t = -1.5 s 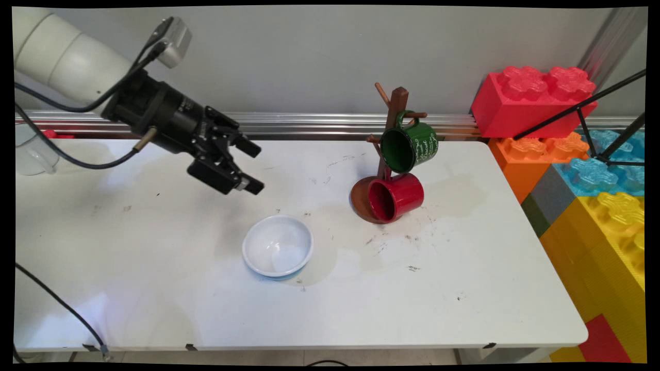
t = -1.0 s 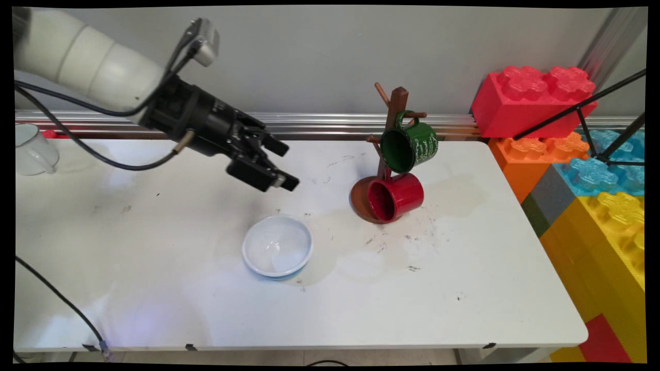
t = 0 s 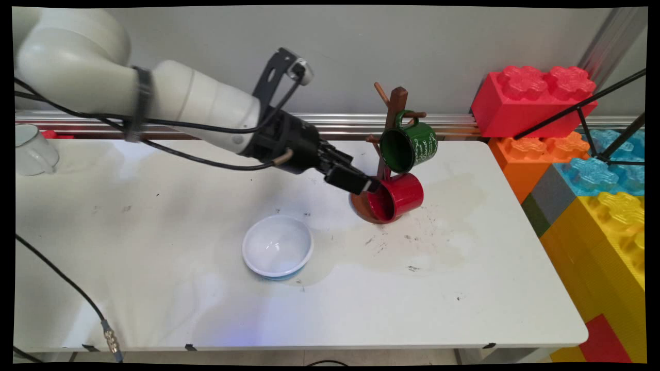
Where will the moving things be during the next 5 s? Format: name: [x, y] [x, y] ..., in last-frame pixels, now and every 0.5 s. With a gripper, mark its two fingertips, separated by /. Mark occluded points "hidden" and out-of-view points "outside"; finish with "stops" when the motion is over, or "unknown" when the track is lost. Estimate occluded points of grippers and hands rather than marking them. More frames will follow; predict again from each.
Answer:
green mug: [409, 144] [409, 144] [409, 144] [409, 144] [409, 144] [409, 144] [409, 144] [415, 144] [423, 142] [426, 144] [438, 148]
robot gripper: [376, 187]/[351, 161] [400, 184]/[372, 163] [417, 181]/[389, 158] [427, 176]/[400, 152] [438, 169]/[411, 146] [446, 163]/[419, 141] [449, 159]/[422, 138] [442, 156]/[428, 144] [436, 154]/[429, 148] [438, 156]/[432, 150] [450, 159]/[444, 153]

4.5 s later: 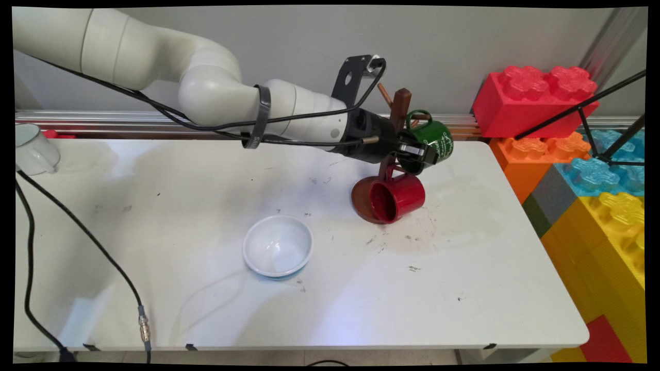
green mug: [425, 143] [437, 148] [451, 148] [459, 155] [457, 168] [445, 180] [429, 188] [409, 195] [394, 200] [378, 207] [365, 209]
robot gripper: [437, 156]/[431, 149] [449, 159]/[443, 153] [463, 160]/[456, 154] [470, 168]/[464, 161] [466, 183]/[460, 177] [453, 200]/[447, 193] [435, 209]/[430, 201] [413, 217]/[409, 209] [396, 222]/[393, 213] [380, 228]/[378, 220] [366, 230]/[365, 222]

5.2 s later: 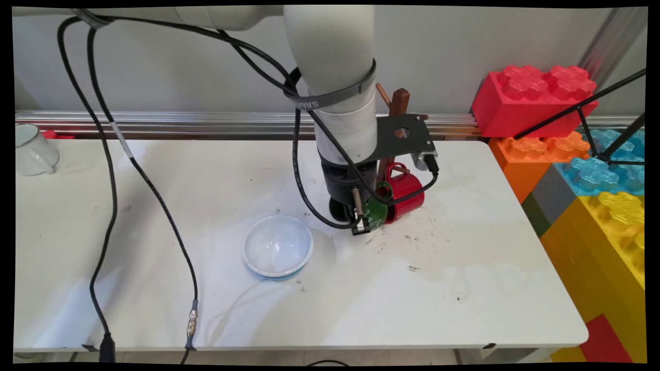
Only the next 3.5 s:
green mug: [360, 208] [333, 188] [300, 170] [284, 170] [273, 170] [269, 173] [271, 180] [275, 186]
robot gripper: [361, 229]/[360, 221] [334, 208]/[334, 199] [300, 189]/[300, 182] [282, 187]/[283, 179] [269, 185]/[271, 178] [265, 188]/[267, 181] [268, 195]/[270, 188] [272, 200]/[274, 193]

